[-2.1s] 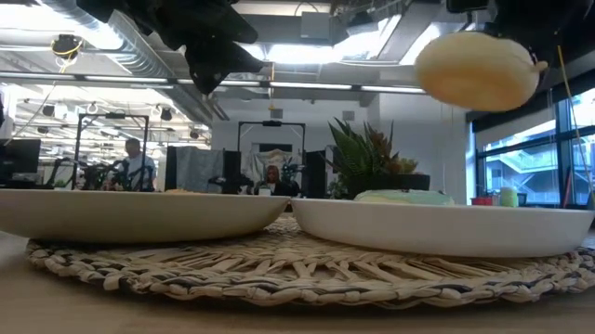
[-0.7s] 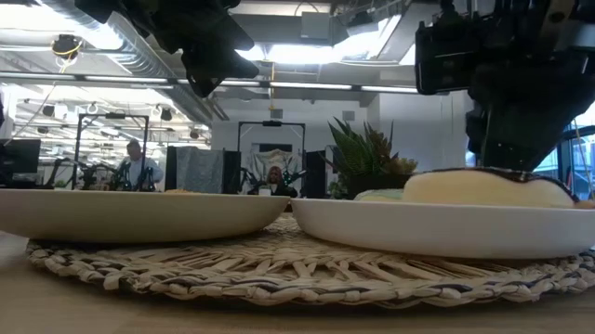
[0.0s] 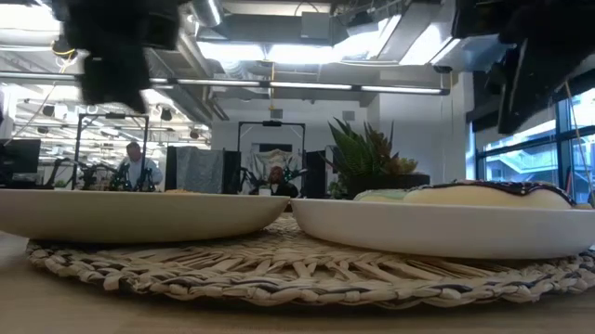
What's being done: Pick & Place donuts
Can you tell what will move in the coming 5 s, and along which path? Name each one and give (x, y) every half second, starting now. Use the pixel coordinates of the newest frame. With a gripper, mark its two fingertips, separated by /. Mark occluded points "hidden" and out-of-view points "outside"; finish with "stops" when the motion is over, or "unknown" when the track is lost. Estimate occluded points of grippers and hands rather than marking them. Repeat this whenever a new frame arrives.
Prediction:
white donut with blue drizzle: hidden hidden hidden hidden hidden hidden hidden hidden hidden (269, 12) (285, 4)
robot's left gripper: (142, 112)/(146, 91) outside/(7, 117) outside outside outside outside outside (2, 162)/(3, 162) (210, 33)/(211, 32) (272, 14)/(274, 12) (277, 3)/(278, 2)
robot's right gripper: (512, 125)/(503, 139) (483, 141)/(485, 150) (472, 140)/(473, 151) (471, 140)/(473, 150) (470, 139)/(472, 150) (470, 139)/(471, 150) (470, 139)/(471, 150) (431, 97)/(433, 108) (398, 47)/(401, 58) outside/(348, 12) outside/(307, 9)

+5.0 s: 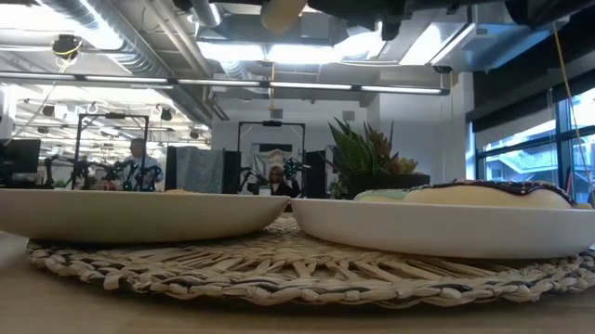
white donut with blue drizzle: (285, 4) (279, 6) (279, 7) (281, 8) (281, 9) (291, 15) (345, 75) (356, 144) (355, 160) (356, 161) (356, 165)
robot's left gripper: (277, 3)/(278, 2) outside (267, 5)/(269, 5) (273, 6)/(274, 6) (271, 6)/(276, 5) outside outside stops
robot's right gripper: outside/(307, 9) (290, 2)/(303, 27) outside/(302, 22) (286, 2)/(293, 18) (289, 15)/(289, 16) (301, 8)/(302, 9) (375, 54)/(375, 57) (366, 111)/(367, 115) (375, 144)/(376, 149) (380, 131)/(381, 159) (385, 143)/(387, 176)

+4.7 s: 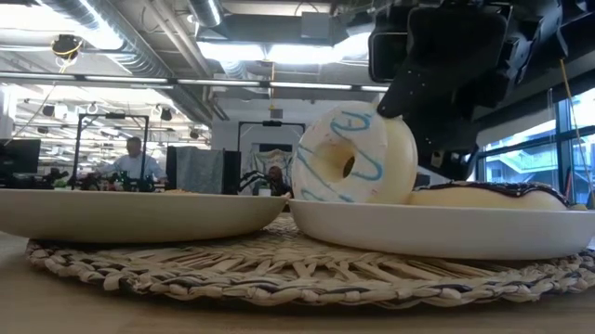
white donut with blue drizzle: (354, 161) (357, 167) (363, 186) stops
small chocolate donut with sprinkles: hidden hidden hidden hidden hidden hidden hidden (497, 174) (430, 105) (338, 27) (297, 26)
robot's left gripper: outside outside outside outside outside outside outside outside outside outside (277, 19)/(285, 8)
robot's right gripper: (379, 127)/(380, 162) (386, 130)/(388, 164) (411, 153)/(413, 175) (479, 153)/(489, 158) (522, 183)/(534, 180) (541, 218)/(551, 216) (536, 234)/(546, 233) (537, 220)/(538, 220) (421, 110)/(422, 110) (327, 38)/(327, 39) (293, 40)/(293, 41)

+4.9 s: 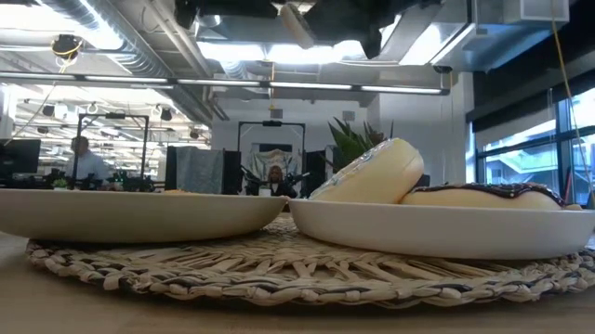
small chocolate donut with sprinkles: (297, 26) (297, 28) (290, 32) (243, 58) (205, 87) (181, 123) (176, 141) (175, 156) (166, 165) (166, 168) (163, 177)
robot's left gripper: (277, 13)/(285, 1) (281, 28)/(286, 21) (284, 24)/(284, 24) (264, 16)/(264, 16) (179, 73)/(179, 73) (166, 95)/(166, 95) (167, 132)/(167, 132) (163, 136)/(163, 136) (155, 147)/(155, 146) (149, 149)/(149, 147) (133, 164)/(136, 156)
robot's right gripper: (295, 40)/(295, 41) (292, 38)/(293, 39) (292, 37)/(293, 39) (303, 8)/(306, 22) outside/(344, 17) (356, 35)/(360, 48) stops

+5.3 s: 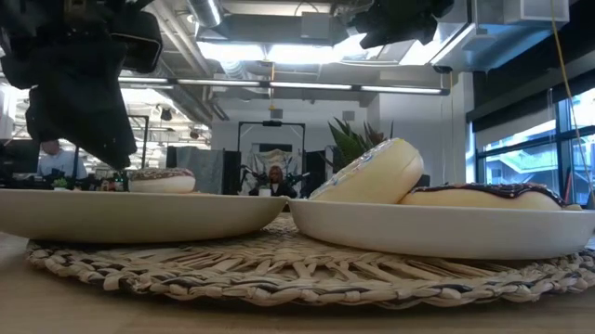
robot's left gripper: (126, 166)/(131, 155) (95, 95)/(92, 73) outside outside outside outside outside outside outside outside outside
robot's right gripper: (358, 38)/(361, 51) (363, 46)/(365, 57) (362, 46)/(365, 57) (360, 43)/(363, 55) (360, 43)/(363, 55) (359, 45)/(363, 55) (358, 44)/(363, 55) (358, 44)/(363, 55) (359, 45)/(363, 55) (358, 51)/(363, 61) (355, 56)/(360, 64)

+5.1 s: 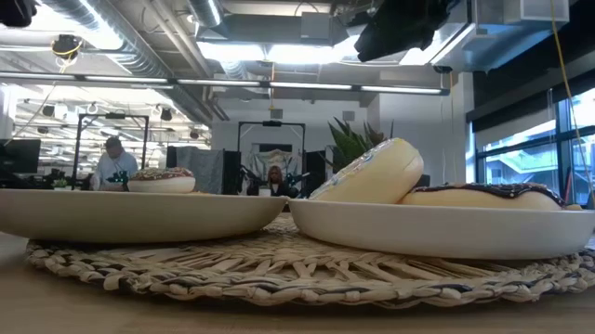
pink donut with chocolate drizzle: hidden hidden hidden hidden (154, 0) (222, 23) (266, 32) (274, 23) (300, 32) (361, 58) (423, 84)
robot's left gripper: outside outside outside outside outside (244, 15)/(245, 15) (253, 32)/(255, 32) (264, 18)/(267, 18) (265, 19)/(269, 20) outside outside
robot's right gripper: (355, 55)/(359, 64) (355, 55)/(359, 64) (355, 55)/(359, 64) (355, 55)/(359, 64) (347, 44)/(352, 55) (301, 32)/(307, 43) (300, 38)/(308, 50) (291, 16)/(300, 32) (294, 22)/(297, 26) (301, 25)/(302, 28) (410, 62)/(410, 66)

